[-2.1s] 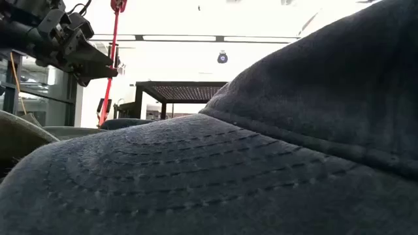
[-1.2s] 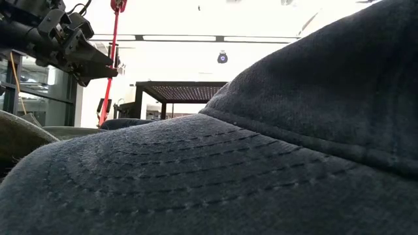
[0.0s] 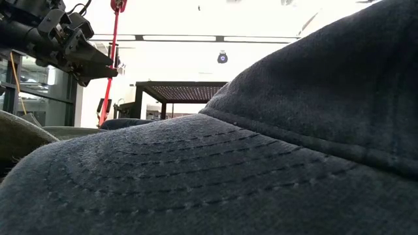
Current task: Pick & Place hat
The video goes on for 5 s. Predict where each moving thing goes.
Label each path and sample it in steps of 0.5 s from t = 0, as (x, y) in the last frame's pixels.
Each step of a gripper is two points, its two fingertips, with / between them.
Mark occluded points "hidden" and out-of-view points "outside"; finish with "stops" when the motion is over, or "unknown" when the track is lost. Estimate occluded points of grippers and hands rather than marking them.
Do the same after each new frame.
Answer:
right gripper: outside outside outside outside outside (328, 42)/(354, 35) (333, 39)/(363, 31) (339, 35)/(372, 26) (344, 31)/(380, 21) (348, 21)/(387, 14) (353, 23)/(382, 20)

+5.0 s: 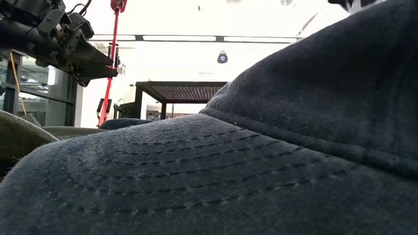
dark blue baseball cap: (268, 141) (270, 143) (281, 132) (294, 117) (351, 39) (274, 20) (271, 11) (256, 7) (243, 5) (240, 16) (242, 17)
right gripper: (353, 23)/(382, 20) (357, 30)/(370, 28) outside outside outside outside outside outside outside outside outside

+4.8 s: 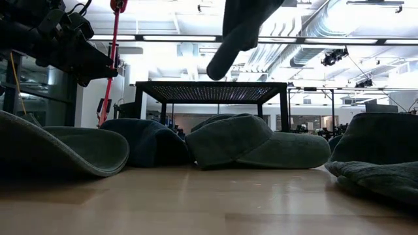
left gripper: (112, 62)/(118, 73) (112, 62)/(118, 73) (123, 39)/(125, 55) (116, 0)/(124, 7) outside outside outside outside outside outside outside

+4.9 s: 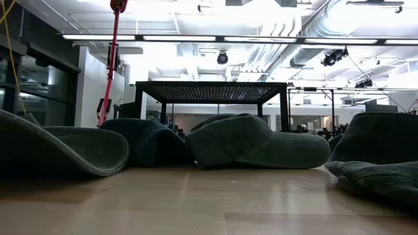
dark blue baseball cap: hidden hidden (191, 1) (213, 3) (218, 4) (212, 5) (212, 5) (214, 7) (235, 5) (237, 18) (237, 30)

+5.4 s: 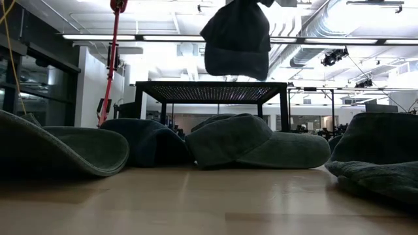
dark blue baseball cap: (236, 40) (236, 54) (239, 62) (240, 68) (240, 70) (239, 71) (237, 71) stops
right gripper: (243, 5)/(247, 7) (240, 27)/(244, 29) (240, 41)/(244, 42) (240, 52)/(244, 54) (238, 56)/(242, 57) (236, 60)/(240, 61) (233, 62)/(237, 63) (229, 61)/(233, 63) (236, 63)/(241, 65) (245, 47)/(248, 47) (236, 30)/(239, 31)

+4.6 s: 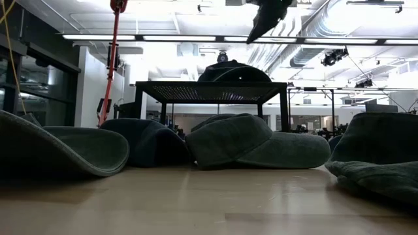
dark blue baseball cap: (234, 73) (234, 73) (234, 73) (236, 73) (239, 74) (242, 75) stops
right gripper: (247, 43)/(250, 42) (233, 27)/(236, 28) (206, 43)/(209, 44) (192, 56)/(196, 58) (200, 66)/(203, 68) (207, 76)/(210, 77) (208, 73)/(211, 74) (251, 50)/(253, 51) (287, 63)/(289, 64) (286, 86)/(288, 87) (276, 92)/(279, 93)

